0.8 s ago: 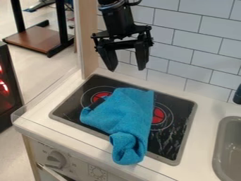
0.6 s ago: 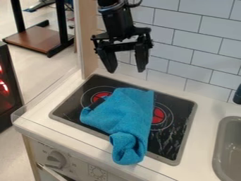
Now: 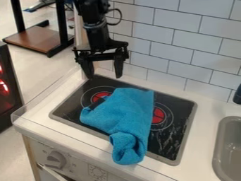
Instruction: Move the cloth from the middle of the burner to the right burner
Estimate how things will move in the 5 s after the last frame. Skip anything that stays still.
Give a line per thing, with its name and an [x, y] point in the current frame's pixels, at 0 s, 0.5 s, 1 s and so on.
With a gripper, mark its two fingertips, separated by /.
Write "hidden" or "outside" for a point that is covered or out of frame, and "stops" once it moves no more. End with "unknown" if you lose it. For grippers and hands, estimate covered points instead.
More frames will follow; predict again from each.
blue cloth: [123, 119] [123, 119] [123, 119] [123, 119] [123, 120] [124, 120] [125, 121] [137, 126] [148, 129] [156, 131] [160, 133]
black robot gripper: [91, 79]/[118, 78] [83, 91]/[110, 90] [78, 100]/[105, 99] [79, 105]/[102, 104] [88, 105]/[101, 104] [94, 101]/[103, 100] [99, 96]/[105, 96] [134, 106]/[139, 106] [168, 121]/[174, 121] [192, 141]/[198, 140] [201, 152]/[207, 151]

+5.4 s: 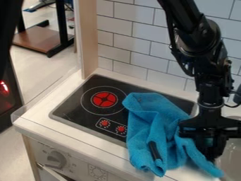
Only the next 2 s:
black robot gripper: [208, 160]/[214, 160] [198, 151]/[222, 153] [196, 137]/[231, 140] [200, 122]/[238, 125] [203, 109]/[240, 111]

